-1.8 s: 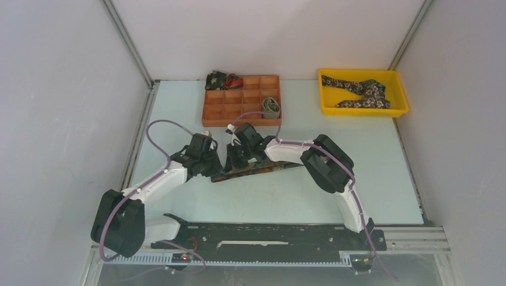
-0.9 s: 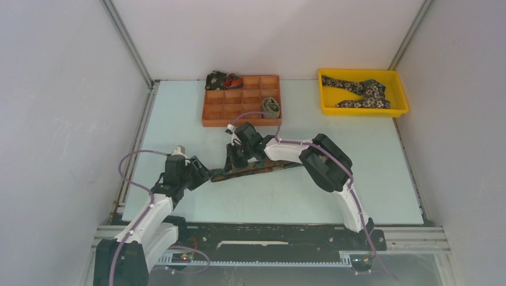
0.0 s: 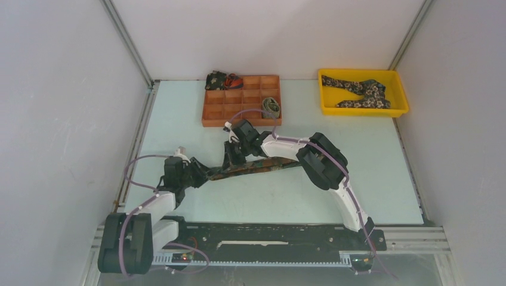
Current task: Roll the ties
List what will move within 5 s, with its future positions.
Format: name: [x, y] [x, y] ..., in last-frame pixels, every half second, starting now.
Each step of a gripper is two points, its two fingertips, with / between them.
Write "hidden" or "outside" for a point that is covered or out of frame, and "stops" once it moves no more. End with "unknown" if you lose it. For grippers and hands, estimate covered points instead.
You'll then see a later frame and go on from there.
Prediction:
robot's left gripper: [212, 174]/[216, 171] [213, 172]/[214, 171] [211, 171]/[212, 170] [210, 168]/[212, 167] [212, 168]/[214, 167] [215, 168]/[216, 167] [216, 167]/[218, 167] [219, 167]/[221, 167] [222, 167]/[229, 166] [230, 167]/[236, 166] [231, 165]/[235, 164]
robot's right gripper: [223, 170]/[223, 170] [223, 169]/[223, 169] [223, 169]/[223, 169] [220, 169]/[220, 169] [218, 171]/[218, 171] [218, 173]/[218, 173] [224, 176]/[224, 176] [236, 170]/[236, 170] stops

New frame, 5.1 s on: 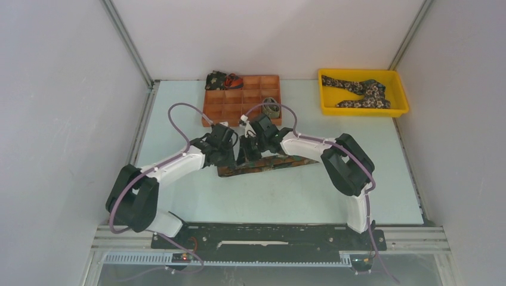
robot's left gripper: [230, 164]/[234, 163] [220, 164]/[228, 163] [205, 172]/[219, 168] [210, 168]/[223, 164] [215, 168]/[227, 164] [220, 170]/[229, 166] [227, 167]/[229, 166] [226, 168]/[228, 167] [223, 169]/[226, 168] [220, 169]/[223, 169] [220, 165]/[223, 165]
robot's right gripper: [236, 165]/[236, 165] [231, 163]/[231, 163] [227, 166]/[227, 165] [228, 165]/[229, 165] [230, 165]/[231, 165] [232, 165]/[232, 165] [232, 166]/[233, 166] [234, 166]/[234, 166] [231, 170]/[231, 170] [228, 172]/[228, 172] [241, 165]/[241, 165]

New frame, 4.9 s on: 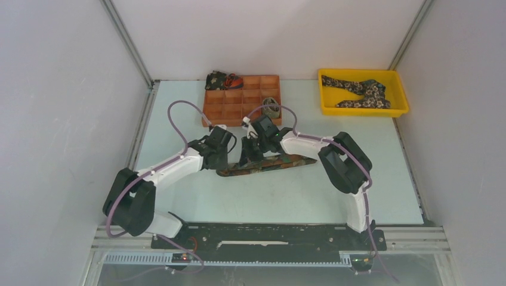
robot's left gripper: [220, 165]/[223, 165] [218, 165]/[221, 166] [222, 165]/[225, 166] [227, 166]/[231, 167] [231, 166]/[240, 169] [230, 164]/[243, 168] [220, 156]/[236, 157] [200, 166]/[215, 161] [200, 173]/[213, 167] [206, 172]/[219, 166] [214, 172]/[227, 167]
robot's right gripper: [239, 166]/[240, 166] [255, 159]/[255, 159] [265, 156]/[266, 156] [268, 156]/[269, 156] [268, 156]/[269, 156] [266, 155]/[266, 155] [262, 155]/[263, 155] [248, 159]/[248, 159] [233, 162]/[237, 161] [234, 165]/[238, 164] [235, 167]/[239, 167]

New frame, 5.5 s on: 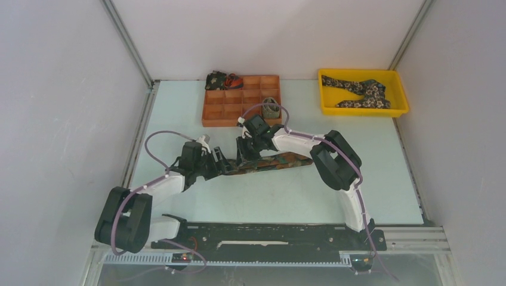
brown and green patterned tie: [268, 163] [269, 162] [269, 162] [269, 162] [271, 162] [271, 162] [268, 169] [265, 175] stops
robot's left gripper: [222, 172]/[233, 168] [226, 170]/[236, 166] [219, 170]/[231, 166] [226, 165]/[236, 162] [231, 164]/[235, 162] [230, 164]/[234, 163] [226, 166]/[231, 166] [222, 169]/[227, 168] [220, 166]/[225, 166] [222, 163]/[227, 165] [229, 165]/[234, 167]
robot's right gripper: [237, 166]/[240, 166] [238, 166]/[240, 166] [238, 165]/[241, 165] [239, 166]/[241, 166] [239, 165]/[241, 165] [253, 153]/[257, 154] [265, 163]/[269, 164] [268, 163]/[272, 164] [262, 163]/[267, 164] [275, 155]/[280, 156] [282, 154]/[287, 154]

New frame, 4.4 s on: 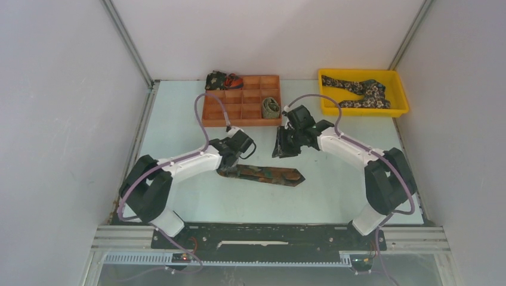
robot's left gripper: [221, 164]/[226, 165] [229, 164]/[233, 166] [231, 166]/[239, 171] [234, 164]/[245, 170] [223, 157]/[240, 162] [205, 161]/[222, 159] [208, 166]/[223, 162] [212, 165]/[227, 162] [217, 165]/[231, 163] [221, 167]/[235, 165] [224, 169]/[236, 167]
robot's right gripper: [273, 156]/[279, 156] [281, 154]/[287, 155] [282, 153]/[288, 154] [280, 153]/[285, 154] [268, 154]/[274, 154] [252, 160]/[258, 160] [242, 162]/[249, 163] [234, 164]/[240, 166] [238, 167]/[241, 168] stops

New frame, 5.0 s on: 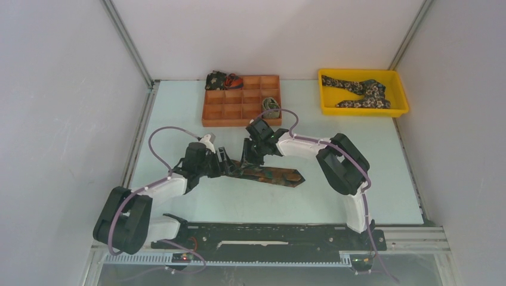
robot's left gripper: [224, 169]/[237, 167] [227, 169]/[237, 167] [232, 168]/[235, 167] [232, 167]/[236, 167] [227, 167]/[232, 167] [221, 165]/[226, 165] [226, 164]/[231, 165] [233, 165]/[237, 167] [237, 167]/[243, 171] [243, 169]/[252, 175] [237, 158]/[250, 163]
robot's right gripper: [240, 168]/[242, 169] [240, 168]/[242, 168] [240, 168]/[242, 168] [250, 162]/[255, 163] [261, 157]/[269, 158] [269, 157]/[277, 159] [274, 157]/[283, 159] [279, 155]/[287, 158] [280, 152]/[289, 155] [280, 152]/[288, 155] [272, 154]/[281, 156]

